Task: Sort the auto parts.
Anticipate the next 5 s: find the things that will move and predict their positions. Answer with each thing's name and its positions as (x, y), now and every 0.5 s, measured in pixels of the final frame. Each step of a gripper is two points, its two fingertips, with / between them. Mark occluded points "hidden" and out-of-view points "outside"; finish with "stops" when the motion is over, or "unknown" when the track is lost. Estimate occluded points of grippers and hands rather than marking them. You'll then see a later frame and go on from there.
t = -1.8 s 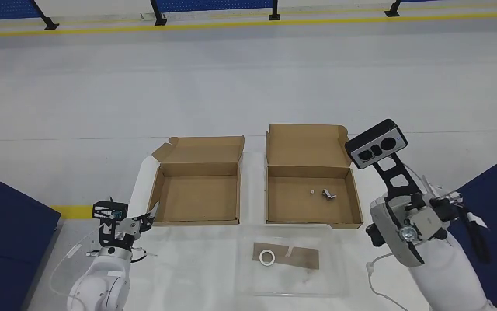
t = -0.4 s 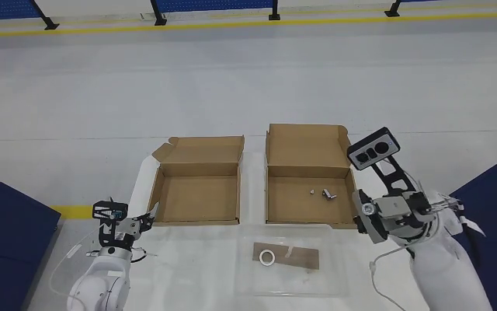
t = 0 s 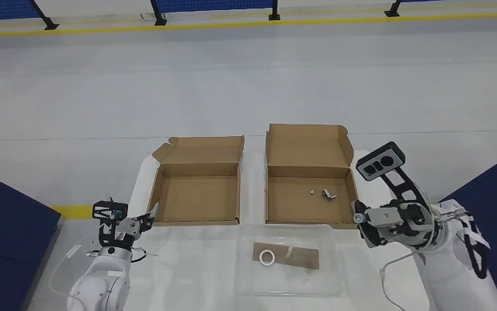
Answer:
small metal nut: (359, 218) (330, 201) (322, 196) hidden hidden hidden hidden hidden hidden hidden (302, 196)
robot's right gripper: (363, 219)/(361, 220) (331, 203)/(331, 204) (323, 198)/(323, 198) (314, 185)/(315, 186) (309, 184)/(310, 184) (311, 178)/(312, 178) (305, 190)/(305, 191) (304, 195)/(305, 196) (302, 197)/(303, 197) (297, 194)/(306, 197) (282, 181)/(312, 193)

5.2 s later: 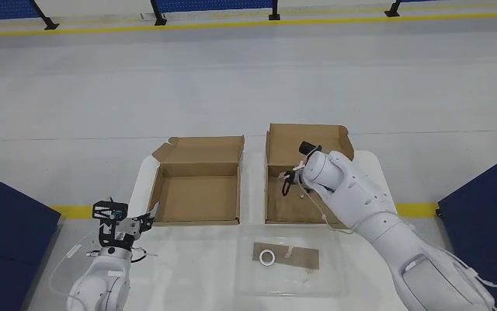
robot's left gripper: (113, 197)/(162, 202) (113, 197)/(162, 202) (113, 197)/(162, 202) (113, 197)/(162, 202) (135, 193)/(182, 208) (164, 191)/(205, 221) (186, 201)/(218, 243) (229, 219)/(246, 272) (254, 231)/(263, 286) (254, 237)/(263, 291) (258, 238)/(268, 291)
robot's right gripper: (277, 175)/(311, 191) (291, 178)/(315, 196) (337, 203)/(334, 216) (348, 219)/(339, 227) stops

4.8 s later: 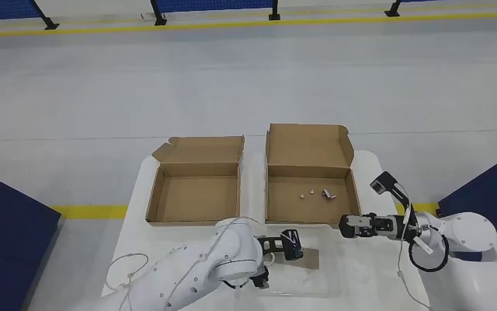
silver metal ring: (267, 257) (267, 257) (267, 257) hidden hidden hidden (267, 257) (268, 258) (272, 259) (276, 260) (285, 255)
robot's left gripper: (258, 238)/(267, 292) (262, 237)/(269, 289) (265, 238)/(272, 288) (265, 245)/(269, 266) (267, 245)/(270, 261) (265, 246)/(268, 261) (265, 246)/(268, 261) (265, 246)/(268, 260) (266, 252)/(266, 253) (275, 251)/(275, 253) (284, 249)/(284, 250)

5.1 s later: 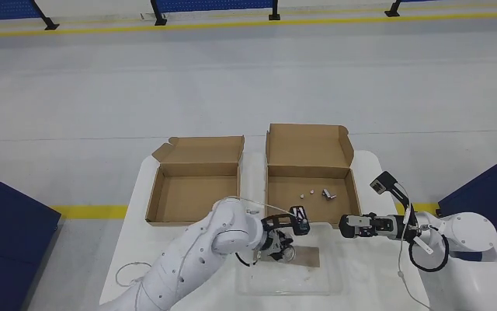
silver metal ring: (287, 253) (287, 260) (287, 238) (284, 229) (270, 230) (261, 234) (242, 219) (223, 205) (210, 209) (204, 211) (206, 211)
robot's left gripper: (289, 247)/(290, 248) (290, 253)/(290, 254) (293, 226)/(293, 227) (295, 223)/(295, 225) (273, 215)/(273, 217) (268, 218)/(267, 221) (257, 203)/(257, 205) (229, 188)/(229, 191) (193, 187)/(192, 190) (224, 196)/(224, 198) (188, 186)/(187, 188)

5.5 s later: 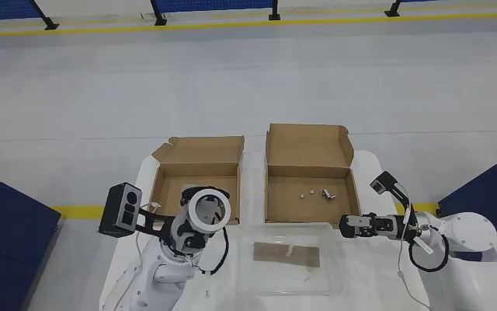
silver metal ring: (209, 211) (201, 210) (210, 202) (221, 201) (233, 195) (234, 185) (218, 179) (211, 179) (210, 181) (207, 183) (204, 183)
robot's left gripper: (213, 191)/(213, 194) (204, 190)/(204, 193) (212, 187)/(212, 190) (226, 185)/(226, 187) (236, 190)/(236, 191) (232, 173)/(233, 174) (209, 176)/(210, 176) (210, 182)/(211, 182) (205, 182)/(206, 182) (206, 183)/(207, 183) (199, 184)/(200, 184)

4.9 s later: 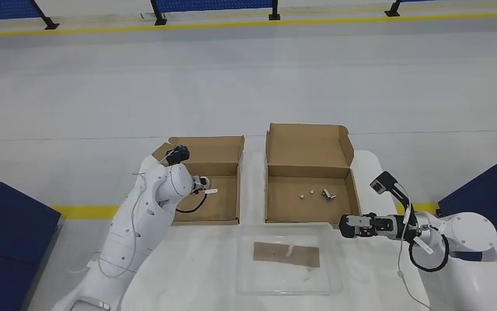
silver metal ring: (204, 183) (205, 183) (205, 183) (198, 189) (198, 192) (199, 194) (200, 195) (201, 194) (201, 195) (203, 196) (206, 195)
robot's left gripper: (200, 184)/(201, 184) (200, 184)/(201, 184) (200, 184)/(201, 184) (195, 191)/(196, 191) (195, 194)/(196, 194) (196, 194)/(197, 193) (196, 197)/(197, 197) (197, 197)/(198, 196) (198, 197)/(199, 196) (194, 199)/(204, 195) (187, 199)/(214, 187)

